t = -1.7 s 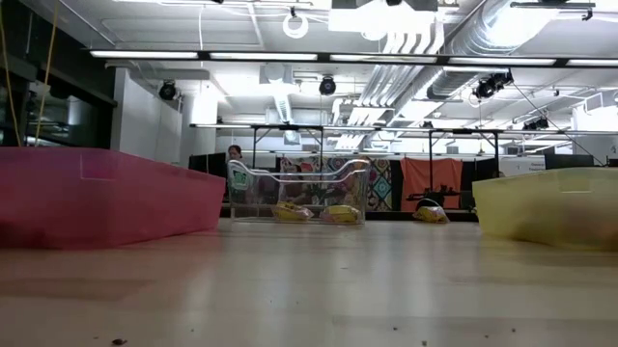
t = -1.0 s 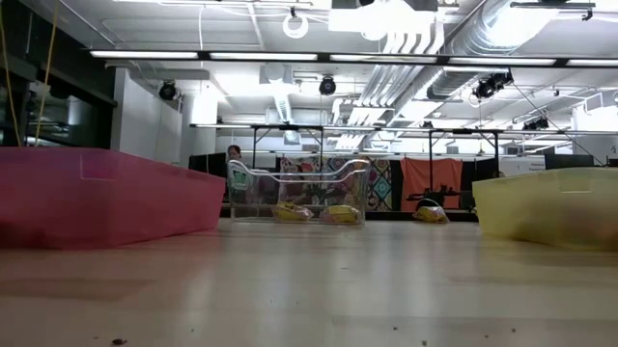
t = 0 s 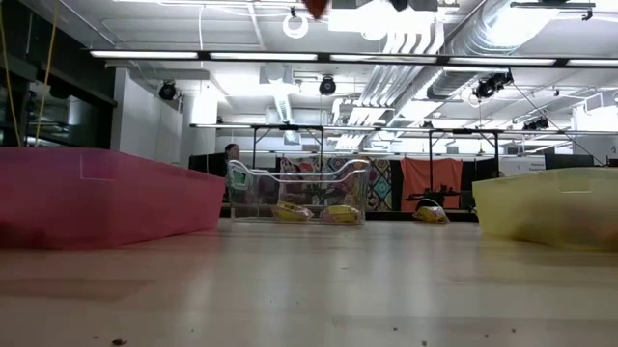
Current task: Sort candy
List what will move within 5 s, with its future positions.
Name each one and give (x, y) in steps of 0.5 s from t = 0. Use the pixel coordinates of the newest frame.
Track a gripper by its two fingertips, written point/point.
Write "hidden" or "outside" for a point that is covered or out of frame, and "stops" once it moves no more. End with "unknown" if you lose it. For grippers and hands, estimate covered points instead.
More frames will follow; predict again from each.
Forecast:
large red candy packet: (315, 3) (440, 67) (565, 130) (567, 169) (568, 185) stops
robot's left gripper: outside (205, 33)/(207, 13) (211, 22)/outside (214, 8)/outside (47, 32)/outside outside outside outside outside outside outside
robot's right gripper: outside (524, 72)/(524, 72) (567, 118)/(570, 120) (513, 74)/(531, 95) (415, 2)/(428, 39) (409, 29)/(424, 61) (408, 31)/(423, 62) (408, 31)/(423, 62) (398, 4)/(410, 43) outside outside

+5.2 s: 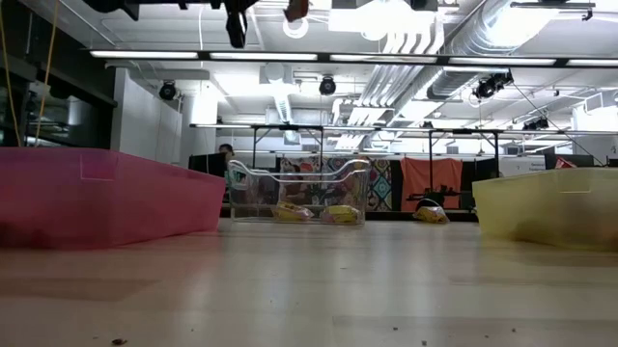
small red candy packet: (297, 5) (297, 2) (290, 1) (290, 1) (291, 1) (293, 1) hidden (513, 72) hidden hidden hidden
robot's left gripper: outside outside outside outside outside outside (244, 3)/outside (241, 30)/(241, 5) (243, 29)/(243, 4) (243, 29)/(243, 4) (242, 15)/outside
robot's right gripper: outside outside outside outside/(302, 0) outside outside (383, 17)/(383, 17) (534, 89)/(534, 89) (555, 136)/(557, 137) (541, 135)/(565, 145) outside

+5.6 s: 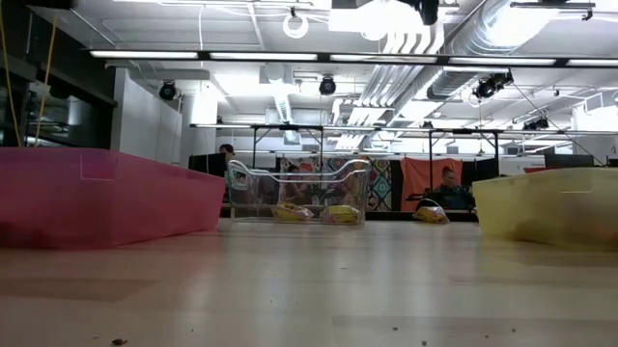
yellow and clear candy packet: hidden hidden hidden hidden hidden (119, 5) (274, 2) (277, 6) (293, 110) (292, 197) (290, 200)
robot's left gripper: outside outside outside outside outside outside outside outside (297, 97)/(297, 97) (280, 146)/(288, 142) (276, 43)/(282, 27)
robot's right gripper: outside outside/(361, 14) outside/(362, 25) (360, 7)/(366, 35) (360, 7)/(366, 35) outside outside outside outside stops

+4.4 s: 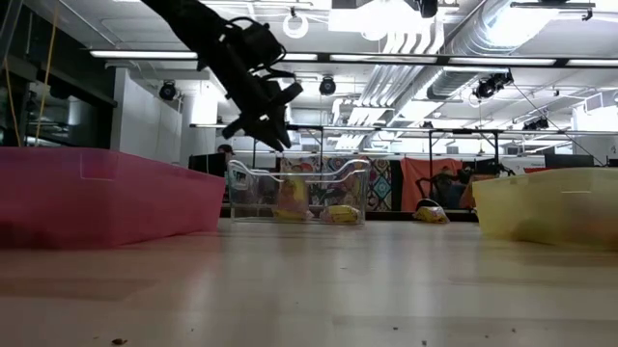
yellow and clear candy packet: (431, 214) (431, 214) (431, 214) (431, 214) (431, 214) (431, 214) (433, 206) (405, 144) (343, 95) (315, 141) (295, 210)
robot's left gripper: (283, 147)/(288, 144) (279, 76)/(288, 63) outside (223, 4)/outside (222, 13)/outside (221, 25)/(223, 3) (220, 32)/(222, 10) outside outside outside (208, 5)/outside
robot's right gripper: outside outside outside outside (372, 112)/(390, 119) (419, 198)/(438, 197) (429, 217)/(442, 213) (396, 137)/(397, 137) (328, 82)/(328, 83) (322, 110)/(333, 117) (325, 26)/(335, 52)

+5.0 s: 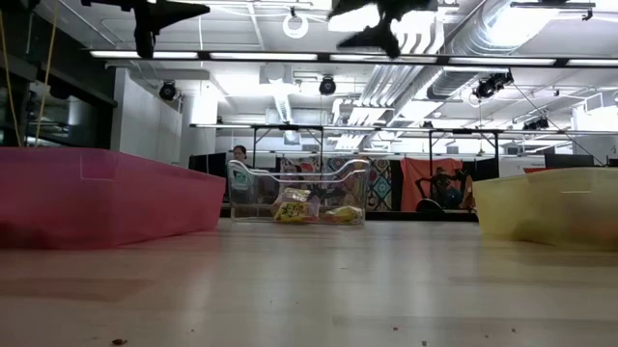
flat yellow candy packet: hidden hidden hidden hidden hidden hidden hidden (170, 2) hidden (254, 222) (254, 222)
robot's left gripper: (208, 5)/outside (225, 4)/outside outside outside outside outside outside outside outside (254, 34)/(254, 31) (272, 147)/(286, 139)
robot's right gripper: (325, 26)/(335, 52) outside outside outside/(337, 1) outside/(338, 11) outside/(337, 11) outside/(338, 10) outside/(337, 4) outside outside outside

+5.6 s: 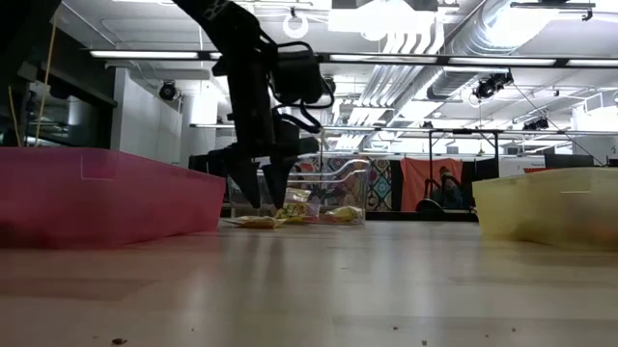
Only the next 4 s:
flat yellow candy packet: (254, 222) (253, 222) (252, 222) (259, 162) (267, 88) (275, 13) (288, 77) (301, 146) (307, 199)
robot's left gripper: (259, 205)/(279, 205) (262, 203)/(283, 201) (260, 209)/(281, 208) (263, 221)/(269, 221) (283, 64)/(283, 63) outside (287, 75)/(288, 75) (293, 115)/(301, 109) (286, 32)/(290, 9)

